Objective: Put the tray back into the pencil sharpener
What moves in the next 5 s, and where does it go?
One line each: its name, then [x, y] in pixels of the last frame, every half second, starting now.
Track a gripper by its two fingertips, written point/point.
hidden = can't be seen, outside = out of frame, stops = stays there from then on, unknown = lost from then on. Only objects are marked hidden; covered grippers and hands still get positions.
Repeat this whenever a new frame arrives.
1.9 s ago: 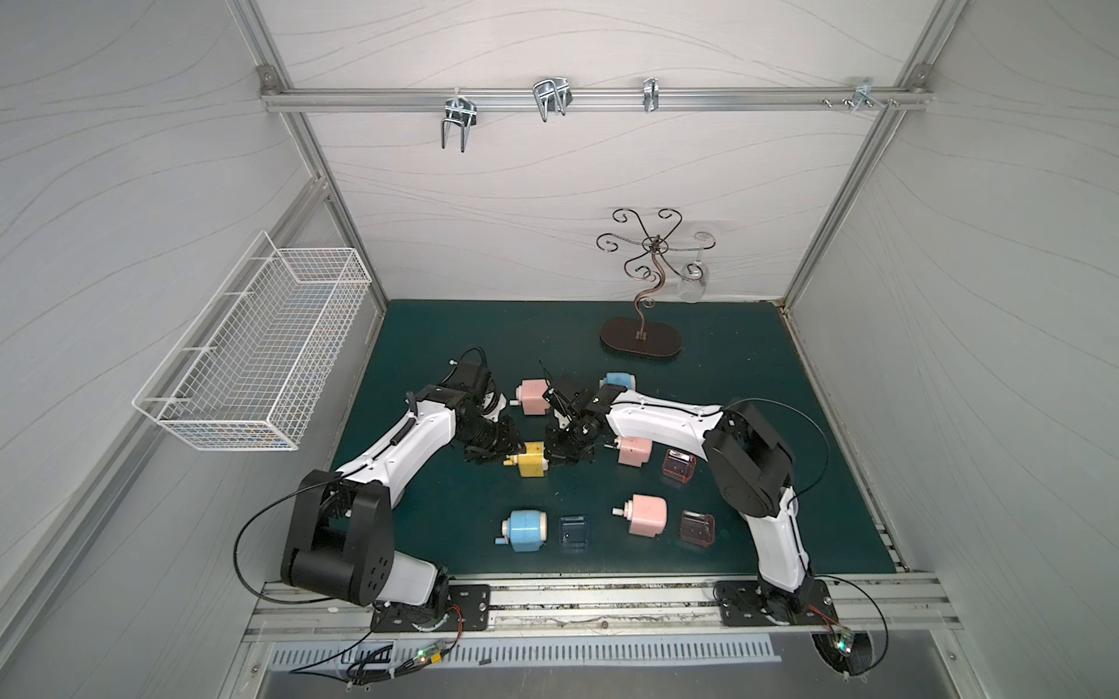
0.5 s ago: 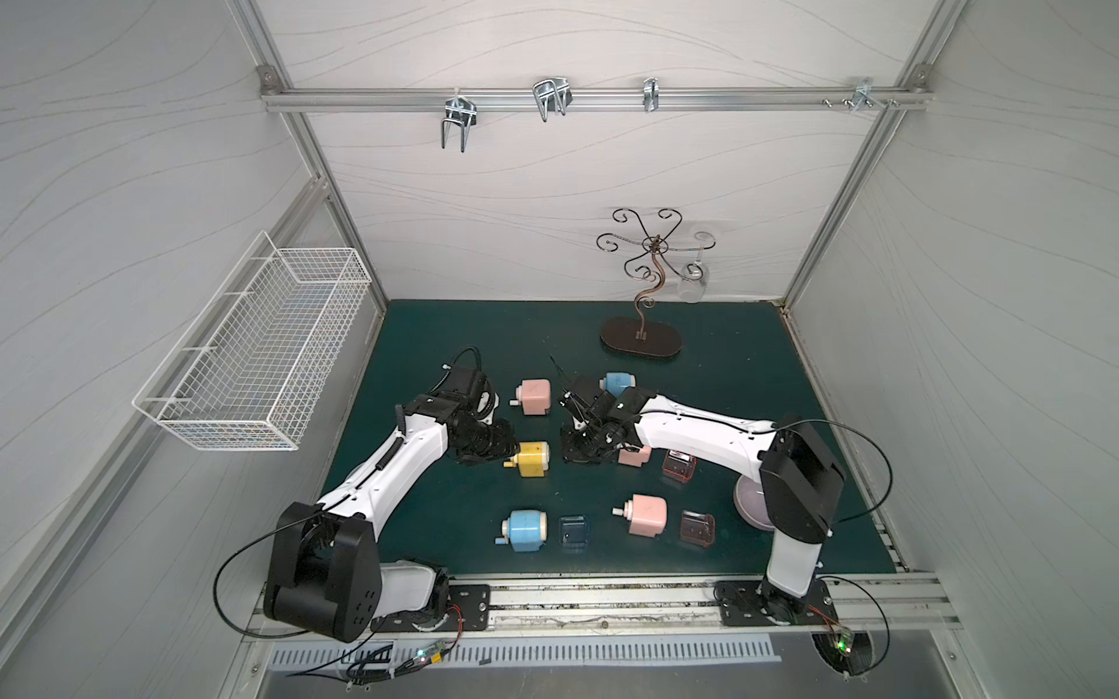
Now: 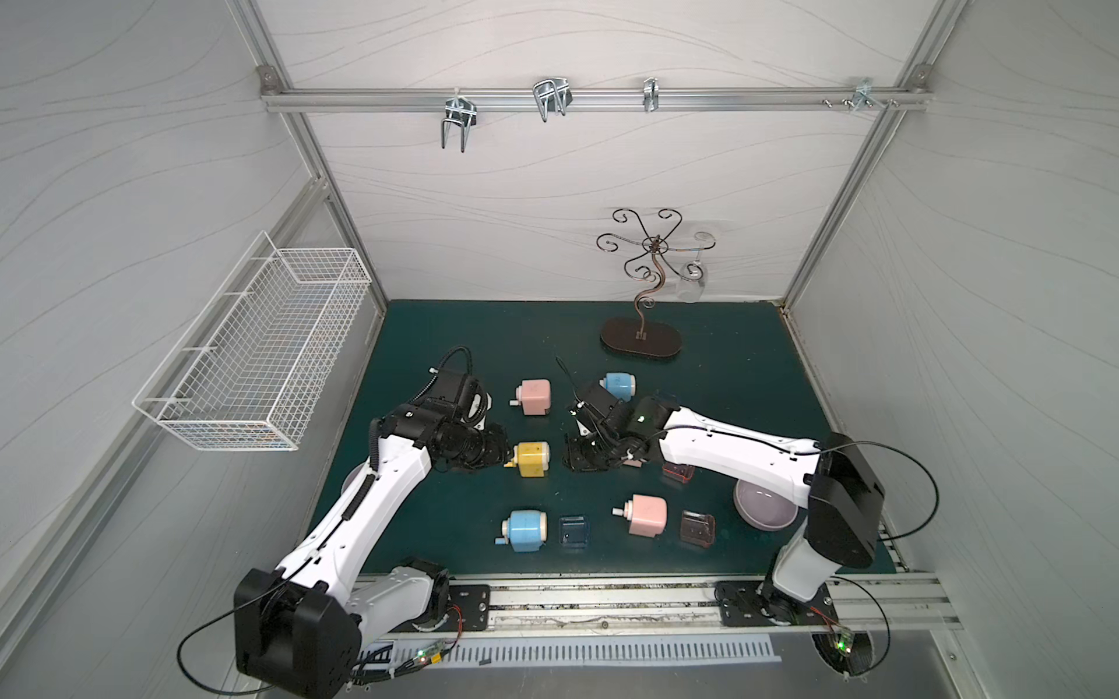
left gripper: [507, 463]/[512, 447] [508, 514]/[518, 497] [503, 534]/[515, 517] [496, 536]/[508, 520] [496, 536]/[507, 519] [498, 536]/[509, 519] [502, 536]/[514, 518] stops
right gripper: [570, 468]/[568, 456] [598, 496]/[593, 482] [605, 523]/[600, 509] [596, 543]/[592, 528] [587, 540]/[584, 525] [585, 535]/[582, 521] stops

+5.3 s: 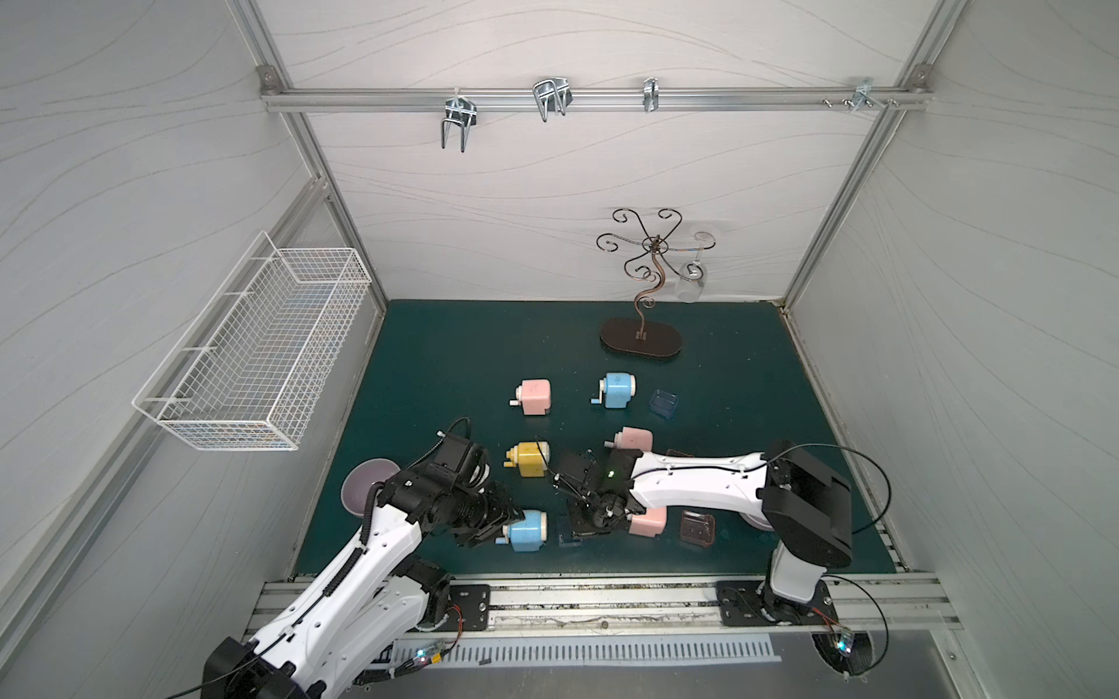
clear blue tray: [570, 531] [565, 531] [562, 532] [561, 533] [561, 533] [559, 534] [558, 534] [554, 533] [550, 531] [547, 531] hidden
right gripper: [577, 535]/[575, 521] [569, 533]/[569, 521] [565, 535]/[565, 522] [562, 536]/[562, 523] [560, 536]/[560, 523] [558, 536]/[558, 523] [557, 536]/[557, 523] [554, 536]/[554, 523] [550, 536]/[550, 523] stops

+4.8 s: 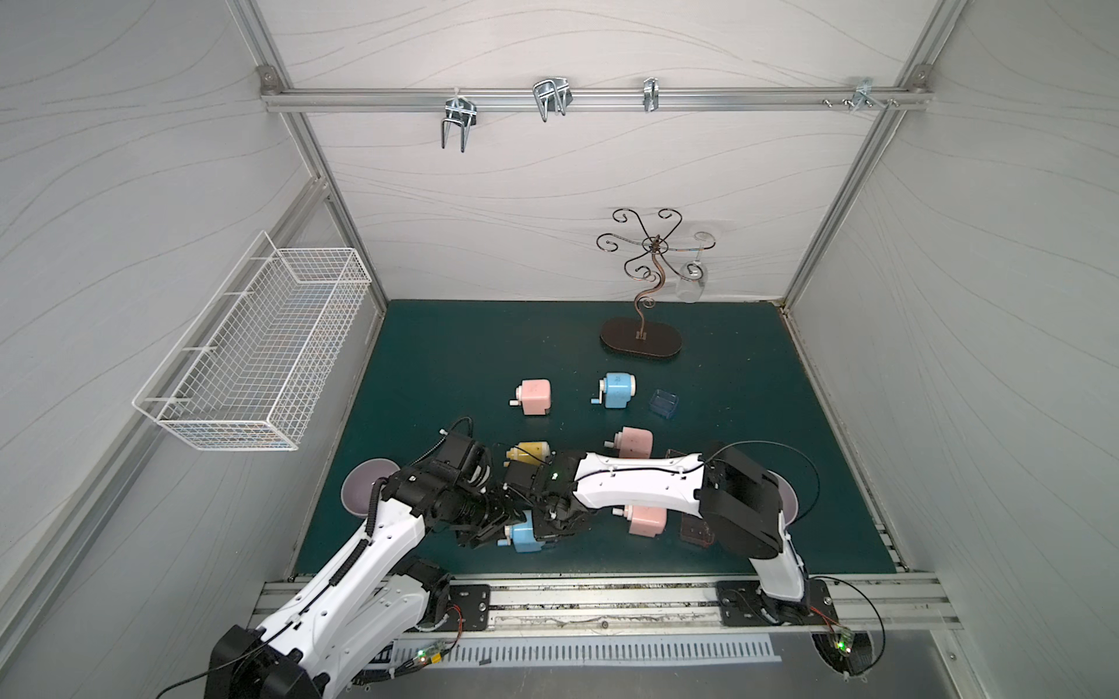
right gripper: [542, 538]/[542, 524] [542, 538]/[542, 524] [542, 538]/[542, 524] [543, 538]/[543, 524] [544, 538]/[544, 524] [545, 534]/[545, 521] [555, 529]/[554, 517] [570, 526]/[568, 514] [559, 533]/[558, 521] stops

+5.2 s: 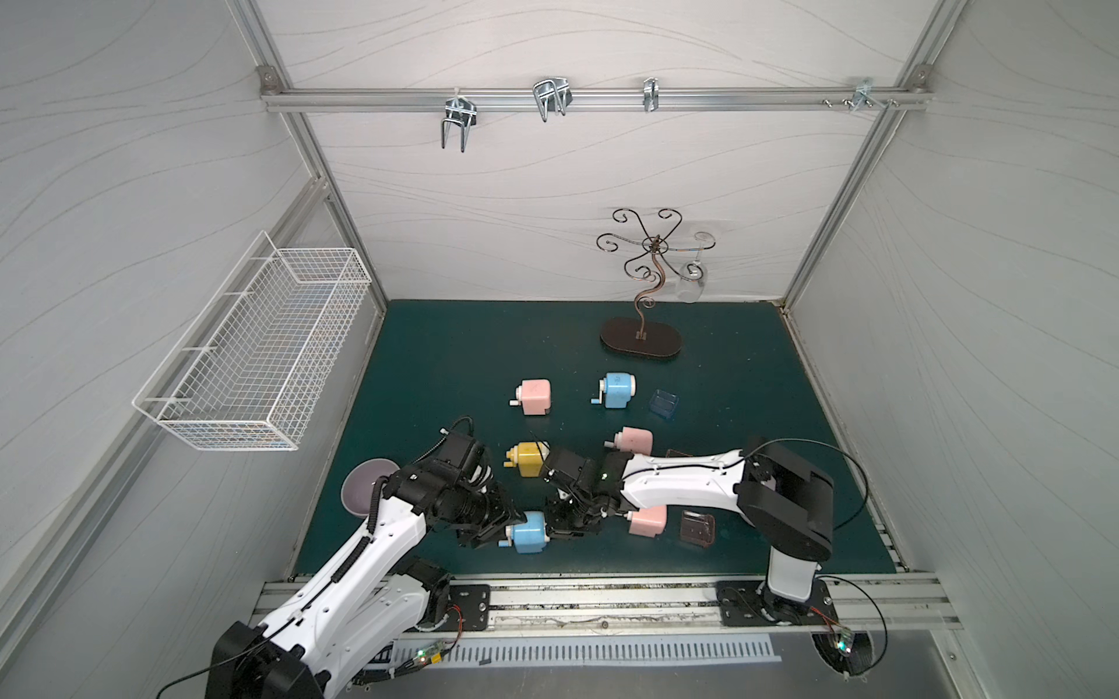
left gripper: [502, 535]/[525, 517] [502, 535]/[525, 517] [502, 535]/[526, 517] [500, 533]/[523, 514] [492, 507]/[506, 489] [497, 465]/[506, 449] [534, 425]/[546, 412] [571, 384]/[585, 374] stops
right gripper: [551, 533]/[549, 521] [551, 536]/[549, 524] [565, 531]/[563, 519] [565, 533]/[563, 521] [565, 520]/[561, 508] [615, 464]/[614, 451] [645, 432]/[650, 427] [676, 400]/[687, 403] stops

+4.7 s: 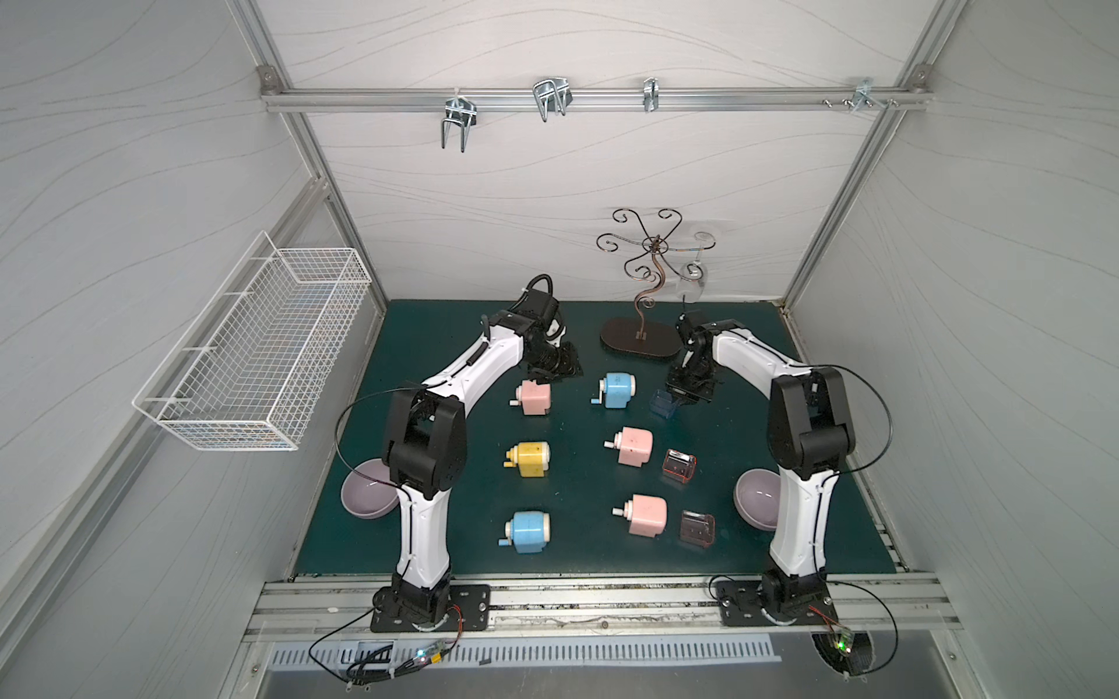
left gripper: [566, 379]/[582, 370] [566, 379]/[582, 370] [568, 379]/[583, 370] [585, 383]/[601, 373] [594, 385]/[611, 375] stops
right gripper: [670, 397]/[682, 402] [668, 398]/[681, 403] [670, 401]/[680, 405] [671, 396]/[680, 400] [671, 392]/[680, 395] [671, 390]/[680, 394] [667, 389]/[676, 392] [662, 389]/[671, 391] [657, 388]/[666, 390] stops

